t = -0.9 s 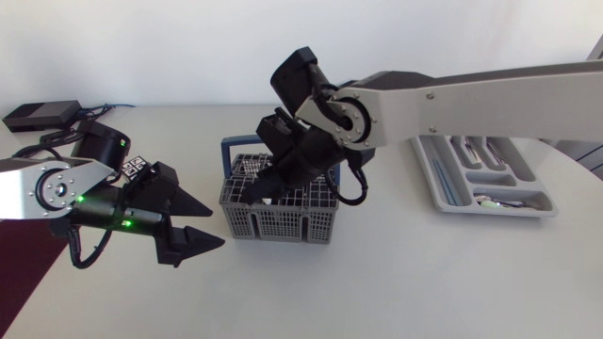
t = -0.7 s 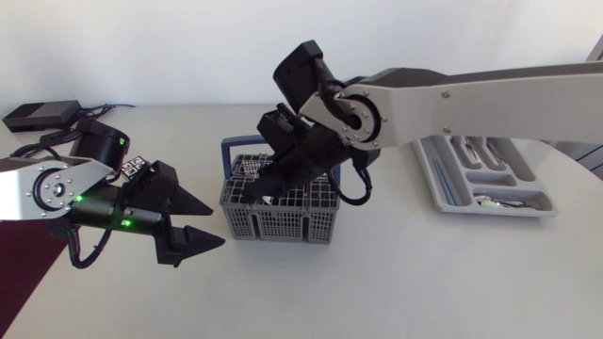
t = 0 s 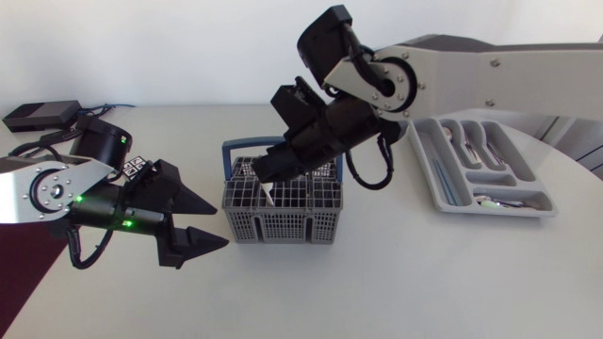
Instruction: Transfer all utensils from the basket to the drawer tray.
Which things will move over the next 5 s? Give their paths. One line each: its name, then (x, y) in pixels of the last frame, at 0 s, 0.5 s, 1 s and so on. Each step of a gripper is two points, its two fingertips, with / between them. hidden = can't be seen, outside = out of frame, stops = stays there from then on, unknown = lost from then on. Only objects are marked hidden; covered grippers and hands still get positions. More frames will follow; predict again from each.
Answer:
white plastic spoon: (270, 200) (274, 189) (269, 164) (334, 165) (440, 166) (505, 181) (523, 194) (517, 199) (512, 203) hidden hidden
robot's left gripper: (218, 210)/(229, 245) (219, 211)/(230, 246) (223, 214)/(233, 249) (225, 215)/(236, 251) (226, 215)/(237, 251) (225, 214)/(237, 250) (223, 213)/(235, 250) (219, 209)/(232, 246) (201, 194)/(218, 225) (196, 191)/(215, 219) (192, 191)/(212, 220)
robot's right gripper: (261, 181)/(261, 181) (269, 169)/(269, 169) (265, 140)/(265, 140) (328, 139)/(328, 139) (430, 155)/(430, 155) (503, 167)/(503, 167) (513, 190)/(513, 190) (495, 187)/(529, 178) (426, 173)/(464, 155) (368, 206)/(398, 183) (368, 209)/(399, 184)

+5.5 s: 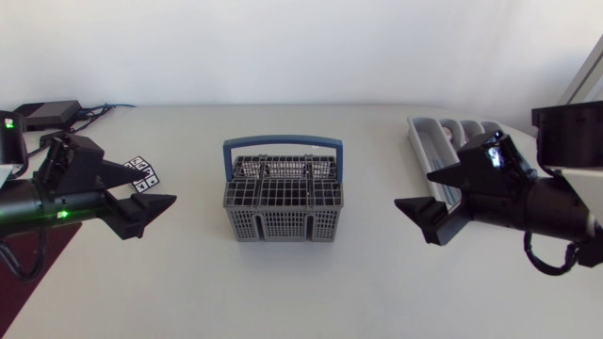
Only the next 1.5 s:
robot's left gripper: (146, 172)/(177, 199) (128, 176)/(166, 203) (94, 191)/(143, 207) (82, 206)/(134, 213)
robot's right gripper: (393, 205)/(428, 178) (431, 192)/(477, 168) (454, 201)/(508, 185) (469, 209)/(524, 204)

